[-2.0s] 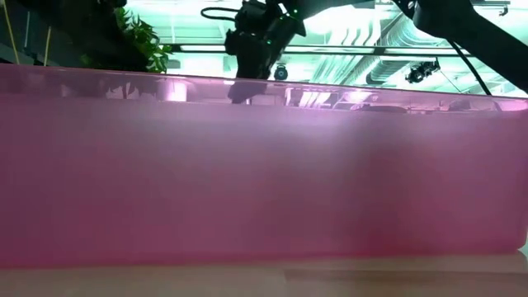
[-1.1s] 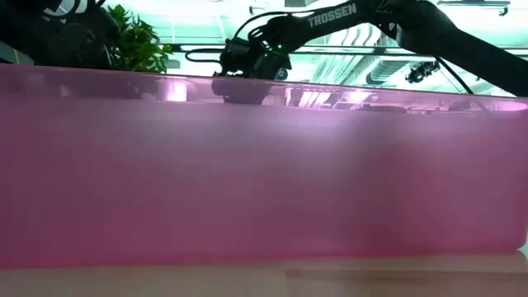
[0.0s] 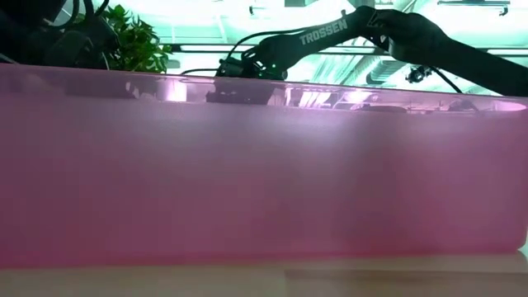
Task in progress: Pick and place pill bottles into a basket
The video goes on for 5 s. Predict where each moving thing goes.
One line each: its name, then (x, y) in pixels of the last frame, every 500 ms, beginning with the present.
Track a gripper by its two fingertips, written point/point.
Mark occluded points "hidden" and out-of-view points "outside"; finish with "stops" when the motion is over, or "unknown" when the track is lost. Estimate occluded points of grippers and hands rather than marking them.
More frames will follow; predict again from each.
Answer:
white pill bottle: hidden hidden hidden hidden hidden hidden (226, 52) (214, 22) (218, 72) (247, 148) (264, 157)
robot's right gripper: (212, 155)/(218, 161) (215, 157)/(219, 163) (216, 158)/(220, 164) (217, 160)/(219, 164) (214, 142)/(217, 146) (223, 84)/(225, 89) (223, 39)/(222, 50) outside (192, 35)/(192, 61) (218, 119)/(219, 134) (230, 123)/(231, 137)

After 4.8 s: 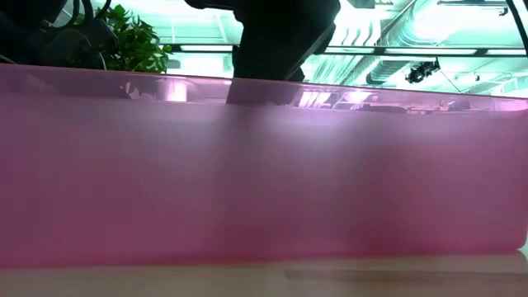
robot's right gripper: (231, 123)/(231, 137) (237, 111)/(234, 139) (221, 89)/(218, 123) (187, 34)/(190, 56) (213, 91)/(217, 96) (229, 108)/(233, 115) (226, 128)/(232, 136) (227, 144)/(234, 153) (223, 148)/(231, 158) (223, 163)/(232, 173) (222, 164)/(228, 171)

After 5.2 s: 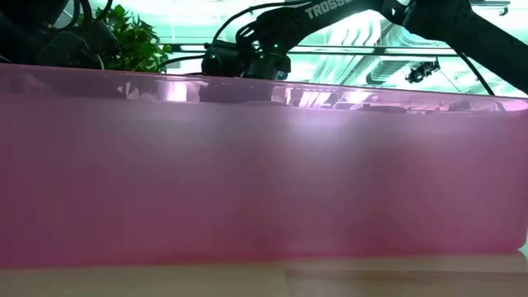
wide white pill bottle: hidden hidden hidden (196, 69) (161, 66) (152, 106) (174, 137) (175, 149) (165, 161) stops
robot's right gripper: (223, 165)/(227, 170) (219, 140)/(222, 144) (217, 94)/(219, 104) (197, 57)/(200, 76) (152, 11)/(162, 41) (136, 99)/(149, 116) (169, 117)/(179, 132) (171, 111)/(181, 129) (162, 141)/(174, 157) (172, 140)/(182, 160) (187, 95)/(195, 132)

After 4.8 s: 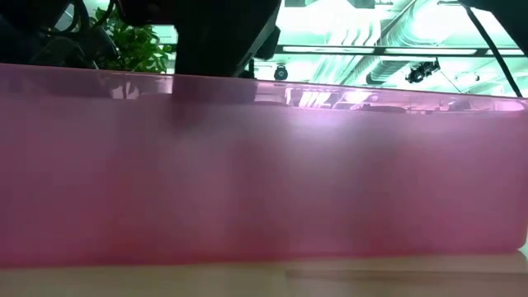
robot's left gripper: (129, 122)/(123, 111) (128, 122)/(123, 111) (128, 122)/(123, 111) (128, 123)/(123, 111) (127, 123)/(120, 110) (127, 124)/(120, 110) (121, 135)/(116, 122) stops
robot's right gripper: (181, 132)/(191, 161) (183, 62)/(190, 101) (199, 114)/(210, 111) (235, 136)/(243, 128) (261, 146)/(270, 142) (262, 148)/(276, 148) (260, 153)/(275, 155) (267, 178)/(280, 176) (269, 179)/(276, 178) (267, 173)/(273, 172) (247, 126)/(252, 130)

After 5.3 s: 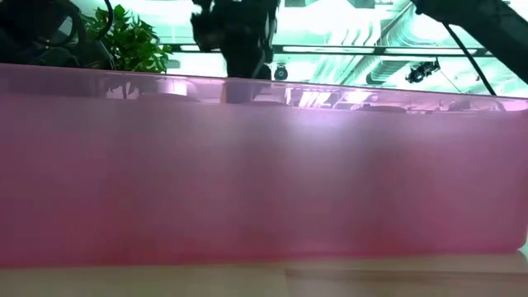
amber pill bottle: (235, 111) (212, 59) (210, 111) (219, 144) hidden hidden hidden hidden hidden hidden hidden
robot's left gripper: (120, 137)/(114, 125) (120, 136)/(115, 124) (121, 135)/(116, 123) (121, 135)/(116, 123) (121, 135)/(116, 123) (121, 136)/(115, 124) (121, 136)/(115, 124) (120, 136)/(115, 124) (120, 137)/(115, 124) (125, 131)/(120, 119) (138, 113)/(134, 102)
robot's right gripper: (232, 108)/(237, 115) (205, 64)/(213, 79) (183, 98)/(198, 111) (201, 147)/(215, 153) (207, 155)/(221, 160) (210, 165)/(224, 170) (206, 161)/(221, 170) (178, 109)/(196, 129) (181, 109)/(199, 129) (182, 32)/(191, 55) (208, 21)/(212, 37)

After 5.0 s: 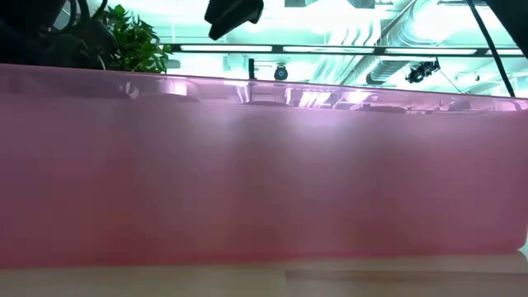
robot's left gripper: (138, 113)/(134, 102) (135, 102)/(131, 92) (124, 101)/(117, 88) (122, 96)/(114, 83) (123, 93)/(115, 80) (124, 92)/(116, 78) (124, 91)/(116, 77) (125, 88)/(117, 74) (128, 83)/(119, 67) (128, 61)/(104, 39) (126, 61)/(98, 36)
robot's right gripper: (208, 21)/(212, 37) (225, 28)/(225, 30) outside/(235, 3) outside/(317, 4) (382, 11)/(379, 15) (406, 18)/(402, 23) (419, 31)/(414, 35) (433, 21)/(427, 26) (435, 38)/(430, 42) (442, 36)/(436, 40) (439, 46)/(433, 50)

